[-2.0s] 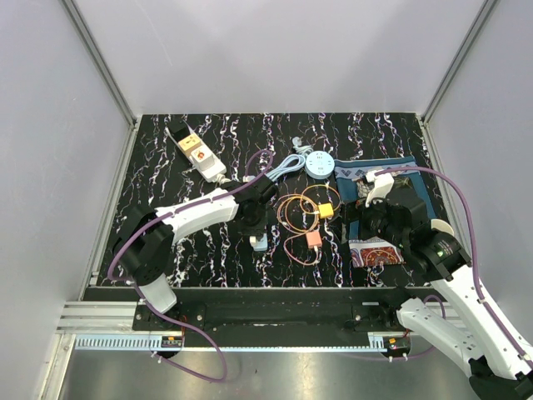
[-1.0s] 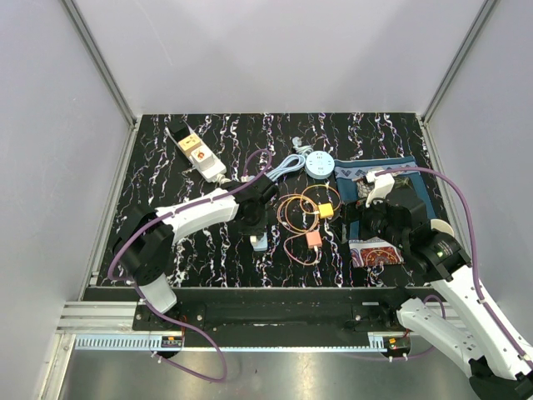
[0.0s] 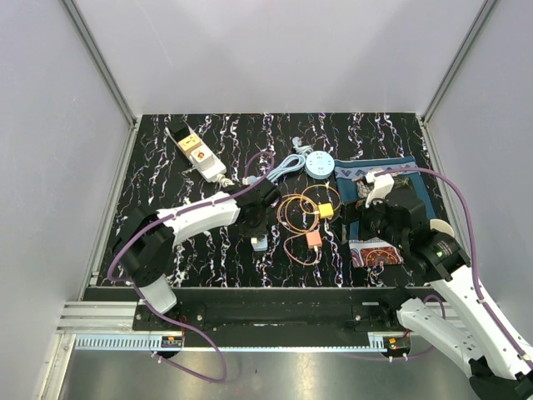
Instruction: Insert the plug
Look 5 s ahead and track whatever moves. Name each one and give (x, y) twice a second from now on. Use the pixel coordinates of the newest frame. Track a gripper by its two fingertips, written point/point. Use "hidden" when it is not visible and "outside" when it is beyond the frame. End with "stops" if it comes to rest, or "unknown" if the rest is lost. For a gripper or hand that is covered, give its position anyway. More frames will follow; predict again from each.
white charger plug: (255, 238) (256, 238) (258, 238) (257, 238) (256, 238) (253, 235) (247, 231) (250, 224) (258, 213) (263, 209) (265, 208)
left gripper: (250, 238)/(260, 238) (251, 238)/(261, 238) (253, 238)/(263, 238) (252, 238)/(262, 237) (251, 238)/(261, 237) (248, 235)/(258, 235) (242, 231)/(252, 231) (250, 224)/(255, 223) (268, 216)/(264, 213) (274, 212)/(269, 209) (276, 211)/(272, 208)
right gripper: (344, 242)/(333, 221) (344, 242)/(333, 221) (345, 242)/(333, 222) (344, 242)/(333, 221) (344, 242)/(333, 221) (340, 242)/(328, 221) (335, 241)/(320, 223) (316, 234)/(305, 220) (285, 221)/(283, 214) (279, 218)/(279, 212) (277, 218)/(277, 212)

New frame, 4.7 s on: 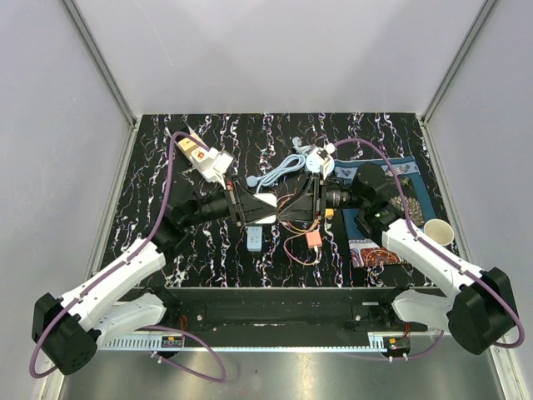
white charger plug: (265, 208) (264, 208) (264, 208) (264, 208) (265, 211) (265, 212) (266, 212) (266, 212) (266, 213) (262, 215) (252, 228)
left gripper: (277, 212)/(272, 208) (276, 211)/(272, 208) (276, 211)/(272, 208) (276, 211)/(272, 208) (276, 215)/(272, 211) (277, 216)/(273, 212) (277, 216)/(273, 212) (276, 215)/(272, 212) (276, 215)/(272, 212) (272, 217)/(268, 214) (256, 228)/(259, 226)
right gripper: (277, 218)/(277, 212) (277, 217)/(277, 212) (277, 217)/(277, 212) (278, 219)/(278, 211) (278, 218)/(278, 210) (279, 216)/(279, 209) (279, 215)/(279, 209) (280, 214)/(280, 209) (280, 214)/(280, 209) (284, 216)/(284, 209) (309, 226)/(301, 213)

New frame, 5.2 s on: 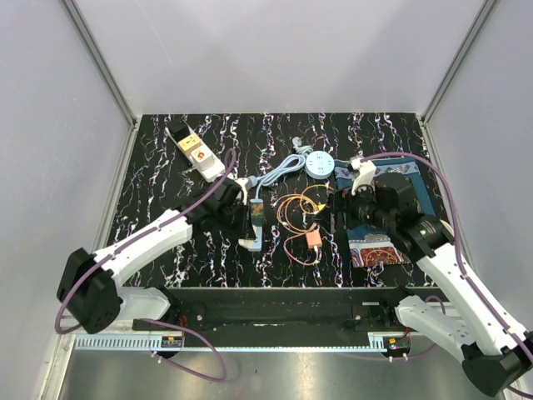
right gripper: (330, 234)/(313, 218) (338, 237)/(324, 219) (344, 239)/(333, 219) stops

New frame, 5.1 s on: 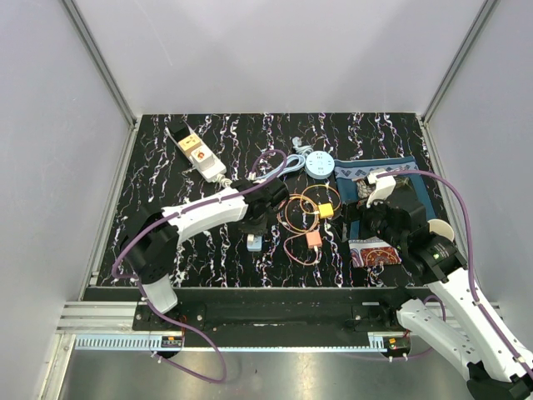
light blue power strip: (256, 225) (256, 225) (256, 225) (256, 225) (256, 225) (256, 225) (256, 225) (256, 225) (256, 225) (255, 225) (243, 221)
left gripper: (246, 234)/(257, 235) (245, 235)/(256, 235) (245, 235)/(256, 236) (245, 236)/(256, 236) (245, 236)/(256, 237) (246, 237)/(257, 238) (243, 237)/(263, 238) (240, 237)/(269, 238) (238, 238)/(271, 240) (240, 241)/(269, 242) (233, 237)/(254, 238)

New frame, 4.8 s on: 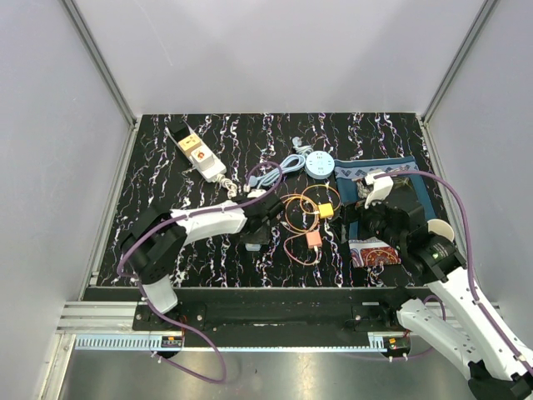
white charger plug: hidden (208, 221) (204, 220) (198, 220) (194, 219) hidden hidden hidden hidden hidden hidden
light blue power strip: (254, 225) (225, 214) (210, 210) (204, 211) stops
white power strip with cube adapters: (197, 152) (189, 144) (184, 140) (180, 141) stops
round light blue socket: (319, 165) (319, 165) (319, 165) (319, 165) (319, 165) (318, 166) (317, 166) (316, 167) (299, 196) (280, 228) (280, 248)
salmon pink charger plug: (314, 239) (314, 239) (314, 239) (314, 239) (314, 239) (314, 239) (314, 239) (314, 239) (321, 248) (328, 257) (340, 257)
left gripper: (243, 242)/(265, 242) (215, 229)/(235, 230) (202, 220)/(218, 217) (201, 214)/(211, 205) (197, 218)/(205, 204) (191, 233)/(203, 218) stops
right gripper: (344, 242)/(332, 221) (342, 239)/(335, 216) (333, 220)/(334, 201) (320, 188)/(331, 180) (309, 167)/(324, 166) (301, 159)/(313, 159) (297, 157)/(309, 155) (294, 154)/(306, 152) (276, 191)/(277, 183) (258, 231)/(246, 217) (269, 253)/(248, 234)

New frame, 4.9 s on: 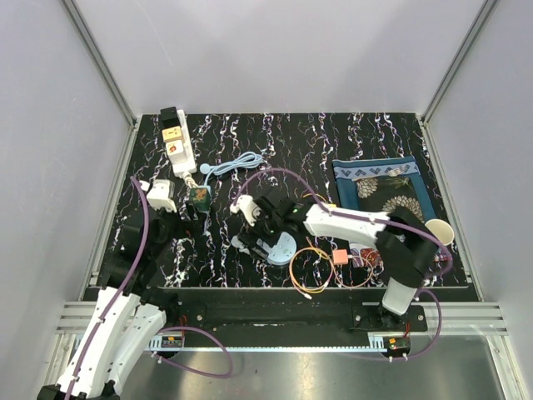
yellow charger plug: (329, 210) (329, 212) hidden hidden hidden (294, 182) (286, 189) (279, 195) (278, 194) (277, 188) (273, 179)
left gripper: (191, 235)/(202, 220) (197, 233)/(206, 216) (201, 233)/(210, 214) (206, 232)/(214, 214) (222, 220)/(225, 205) (248, 192)/(238, 178) (269, 179)/(253, 165) (280, 183)/(265, 172) (281, 190)/(272, 182) (278, 187)/(272, 182) (272, 179)/(266, 174)
right gripper: (265, 258)/(242, 238) (303, 217)/(303, 199) (315, 228)/(330, 224) (317, 223)/(331, 220) (315, 215)/(324, 209) (304, 198)/(304, 187) (291, 198)/(288, 184) (284, 204)/(283, 190) (283, 203)/(283, 190) (282, 198)/(283, 187) (279, 187)/(282, 181)

